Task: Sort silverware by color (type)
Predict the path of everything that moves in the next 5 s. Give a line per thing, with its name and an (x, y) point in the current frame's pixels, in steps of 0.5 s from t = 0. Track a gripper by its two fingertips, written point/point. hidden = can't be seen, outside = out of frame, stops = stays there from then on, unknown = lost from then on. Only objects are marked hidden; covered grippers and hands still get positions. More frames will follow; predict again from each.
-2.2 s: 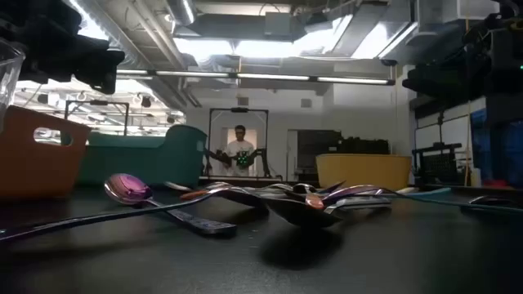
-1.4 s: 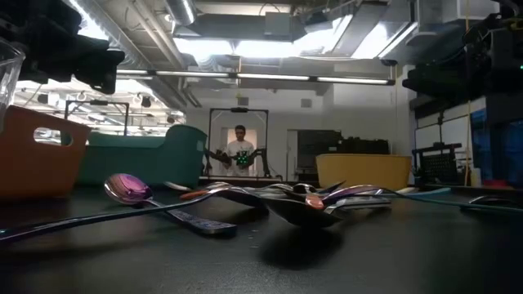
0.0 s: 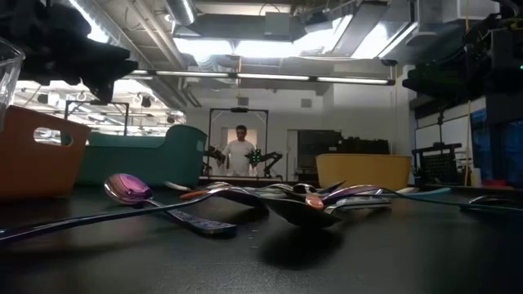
robot's left gripper: (138, 66)/(130, 56) (142, 47)/(132, 26) (164, 18)/outside (233, 31)/(236, 13) (271, 40)/(278, 26) (276, 104)/(282, 97) (260, 154)/(262, 154) (249, 172)/(250, 174) (241, 190)/(242, 195) (242, 193)/(242, 197) (242, 195)/(242, 196)

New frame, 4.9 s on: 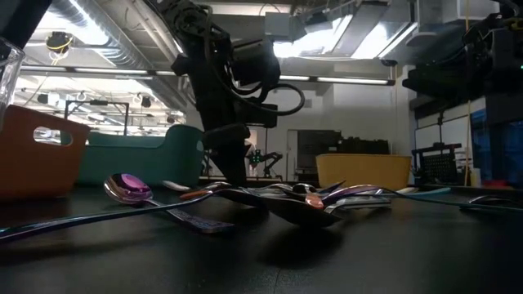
light grey plastic spoon: (209, 188) (206, 185) (219, 163) (255, 113) (235, 74) (217, 57) (196, 75) (161, 100) (147, 139) hidden hidden
robot's left gripper: (242, 195)/(242, 196) (242, 195)/(242, 196) (254, 172)/(254, 172) (280, 115)/(281, 114) (278, 64)/(278, 63) (234, 57)/(235, 57) (212, 79)/(212, 79) (175, 101)/(175, 101) (166, 151)/(166, 151) (158, 169)/(158, 170) (155, 173)/(155, 173)

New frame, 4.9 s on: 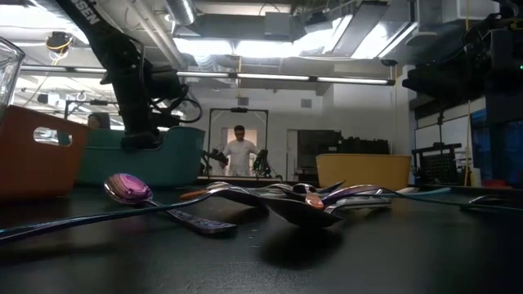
pale pink plastic spoon: (369, 193) (369, 193) (369, 193) (369, 193) (369, 193) (369, 193) (369, 193) (369, 193) (369, 193) (364, 184) (358, 174)
robot's left gripper: (154, 173)/(154, 174) (156, 172)/(156, 173) (166, 161)/(165, 163) (174, 112)/(176, 113) (186, 79)/(189, 73) (195, 53)/(196, 44) (195, 38)/(193, 28) stops
robot's right gripper: (409, 77)/(404, 85) (409, 77)/(404, 85) (413, 42)/(408, 54) outside/(410, 9) (369, 33)/(371, 38) (346, 98)/(345, 101) (345, 155)/(341, 155) (344, 179)/(339, 177) (350, 196)/(344, 192) stops

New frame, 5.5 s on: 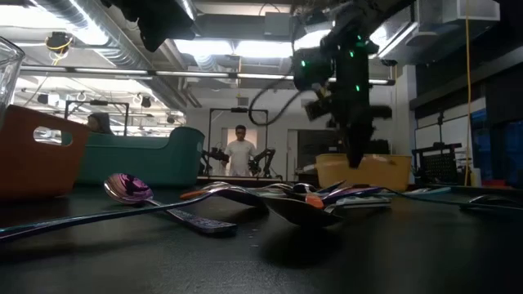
pale pink plastic spoon: (351, 163) (350, 124) (356, 129) (361, 149) hidden hidden hidden hidden hidden hidden hidden
robot's left gripper: (194, 36)/(192, 26) (194, 36)/(192, 26) (194, 36)/(192, 26) (195, 38)/(193, 27) (195, 38)/(193, 27) (195, 38)/(193, 27) (195, 38)/(193, 27) (195, 38)/(193, 27) (195, 38)/(193, 28) (195, 38)/(193, 28) (193, 52)/(193, 46)
robot's right gripper: (352, 166)/(352, 166) (340, 109)/(340, 109) (351, 133)/(351, 133) (357, 164)/(357, 164) (353, 172)/(353, 172) (361, 185)/(361, 185) (360, 185)/(360, 185) (360, 185)/(360, 184) (365, 171)/(366, 170) (356, 136)/(357, 136) (306, 114)/(306, 113)

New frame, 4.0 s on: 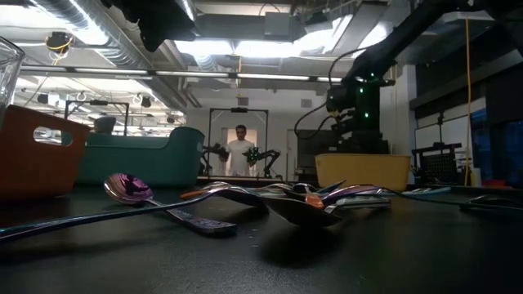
light grey plastic utensil: (386, 194) (386, 194) (386, 194) (386, 194) (386, 194) (386, 194) (386, 194) (386, 194) (385, 193) (376, 186) (352, 168)
robot's left gripper: (195, 38)/(193, 28) (195, 38)/(193, 28) (193, 52)/(193, 46) (192, 72)/(193, 69) (198, 78)/(198, 75) (197, 73)/(197, 70) stops
robot's right gripper: (365, 171)/(366, 170) (356, 136)/(357, 136) (306, 114)/(306, 113) (295, 110)/(295, 109) (327, 106)/(325, 107) (381, 157)/(377, 157) (400, 194)/(396, 191) (382, 192)/(378, 189) (386, 199)/(383, 197) (385, 198)/(385, 198) (352, 171)/(352, 171)

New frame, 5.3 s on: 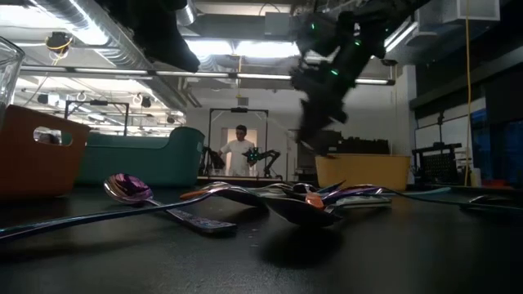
light grey plastic utensil: (301, 140) (263, 87) (237, 50) (231, 41) (229, 37) (225, 34) (225, 34) (225, 34) (222, 38) (217, 45) (206, 66)
robot's left gripper: (198, 70)/(199, 66) (218, 37)/(224, 28) (222, 27)/(227, 18) (226, 23)/(231, 12) (229, 19)/(233, 9) (232, 12)/(235, 1) (233, 7)/(234, 4) (233, 8)/(234, 6) (233, 10)/(233, 8) (228, 26)/(228, 24) (215, 61)/(216, 60)
robot's right gripper: (293, 139)/(293, 139) (242, 62)/(242, 62) (235, 40)/(235, 40) (232, 35)/(232, 35) (228, 27)/(228, 27) (224, 18)/(224, 18) (224, 19)/(224, 19) (224, 16)/(225, 22) (225, 27)/(229, 43) (251, 85)/(255, 98) (273, 117)/(279, 126)

